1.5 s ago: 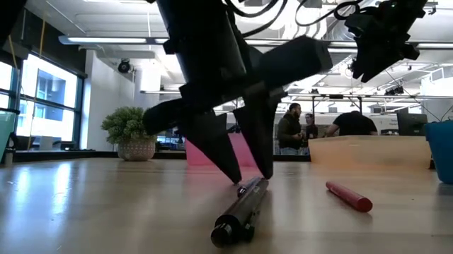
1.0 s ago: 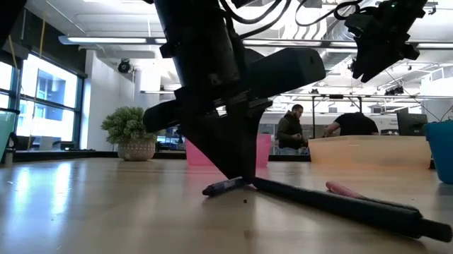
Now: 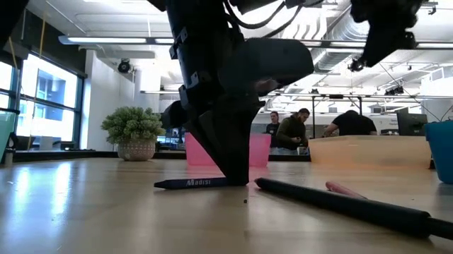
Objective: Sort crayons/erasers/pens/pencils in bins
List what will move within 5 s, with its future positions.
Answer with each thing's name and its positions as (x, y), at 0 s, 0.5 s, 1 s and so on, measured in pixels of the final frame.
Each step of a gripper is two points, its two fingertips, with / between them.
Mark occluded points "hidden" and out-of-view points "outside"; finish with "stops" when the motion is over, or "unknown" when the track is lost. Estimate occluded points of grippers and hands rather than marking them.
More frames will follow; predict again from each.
dark blue crayon: (200, 183) (231, 155) (261, 128) (350, 71) (389, 17) hidden hidden hidden hidden hidden hidden
robot's left gripper: (225, 206)/(225, 207) (240, 172)/(240, 172) (292, 147)/(292, 147) (379, 76)/(379, 76) (409, 12)/(409, 12) outside outside outside outside (374, 47)/(385, 29) (369, 52)/(375, 41)
robot's right gripper: (364, 61)/(368, 67) (401, 40)/(400, 51) (433, 18)/(426, 37) outside outside outside outside/(388, 6) outside/(390, 2) (403, 3)/(403, 5) (442, 26)/(441, 28) outside

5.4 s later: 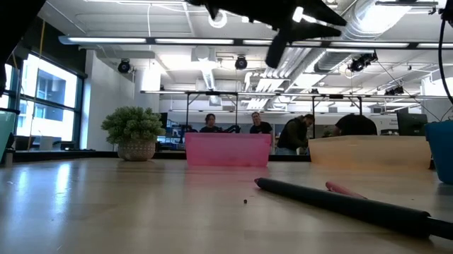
robot's left gripper: (344, 33)/(348, 26) (288, 6)/outside (257, 30)/(262, 25) (232, 51)/(236, 46) (231, 50)/(234, 46) (224, 17)/(227, 10) (180, 10)/(180, 4) (160, 25)/(160, 21) (159, 33)/(159, 30) (112, 49)/(113, 49) (125, 53)/(124, 53)
robot's right gripper: outside outside outside outside outside outside outside outside outside outside/(346, 12) (259, 2)/(280, 20)

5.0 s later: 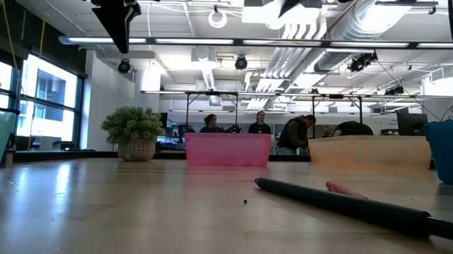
black pen: (355, 207) (355, 207) (355, 207) (355, 207) (355, 207) (355, 207) (355, 207) (355, 207) (355, 207) (360, 206) (338, 176)
red crayon: (349, 196) (349, 196) (349, 196) (349, 196) (349, 196) (349, 196) (349, 196) (349, 196) (349, 196) (366, 194) (387, 193)
robot's left gripper: (125, 53)/(124, 53) (131, 42)/(131, 41) (114, 73)/(114, 73) stops
robot's right gripper: (259, 2)/(280, 20) outside outside outside (245, 10)/(258, 21) (236, 22)/(263, 40) (256, 90)/(283, 101) (276, 176)/(305, 176) (284, 198)/(312, 196) (297, 197)/(299, 197) (274, 167)/(278, 167)

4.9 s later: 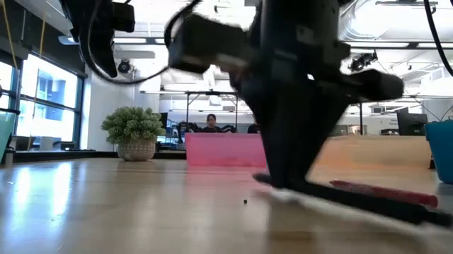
black pen: (354, 200) (273, 83) (264, 67) (275, 55) (317, 56) (346, 78) (347, 100) (348, 121) hidden hidden (347, 165)
red crayon: (384, 193) (399, 193) (395, 193) stops
robot's left gripper: (115, 76)/(115, 76) (115, 77)/(115, 76) (116, 78)/(116, 74) (116, 78)/(116, 74) (116, 78)/(116, 73) (132, 70)/(134, 65) (155, 57)/(158, 50) (156, 56)/(160, 50) (173, 39)/(176, 34) (179, 31)/(182, 28) (174, 41)/(177, 39)
robot's right gripper: (287, 185)/(291, 186) (244, 86)/(247, 87) (248, 56)/(251, 56) (244, 46)/(246, 46) (303, 51)/(304, 51) (341, 74)/(342, 74) (340, 105)/(341, 104) (336, 118)/(337, 118) (341, 137)/(342, 136) (340, 138)/(351, 137) (307, 104)/(317, 106)

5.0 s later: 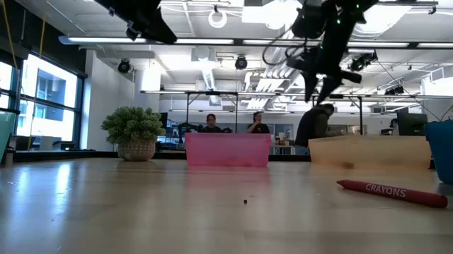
robot's left gripper: (174, 41)/(177, 39) (171, 61)/(172, 59) (168, 82)/(168, 81) (158, 89)/(158, 88) (137, 95)/(138, 91) (107, 101)/(106, 98) (94, 99)/(93, 97) stops
robot's right gripper: (307, 104)/(317, 106) (270, 70)/(279, 75) (246, 28)/(254, 38) outside/(247, 10) outside outside/(231, 4) (245, 48)/(264, 58) (303, 79)/(323, 86) (374, 114)/(390, 115) (383, 190)/(401, 186) (384, 202)/(400, 199)

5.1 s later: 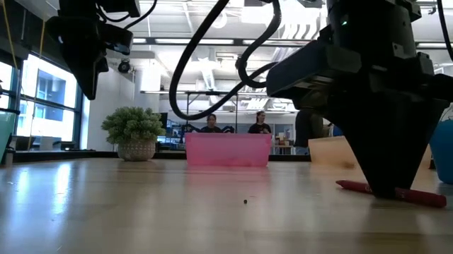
red crayon: (391, 193) (405, 142) (418, 91) (442, 41) hidden hidden hidden hidden hidden hidden hidden
robot's left gripper: (91, 99)/(89, 96) (92, 99)/(90, 96) (94, 98)/(93, 95) (102, 94)/(101, 90) (100, 93)/(98, 89) (100, 93)/(98, 89) (101, 91)/(98, 87) (119, 44)/(114, 34) (110, 8)/(110, 8) (105, 12)/(105, 12) (103, 29)/(103, 29)
robot's right gripper: (385, 202)/(397, 199) (400, 200)/(401, 200) (390, 124)/(390, 124) outside outside outside outside (400, 29)/(421, 45) (333, 16)/(346, 30) (301, 9)/(310, 20) outside/(304, 1)

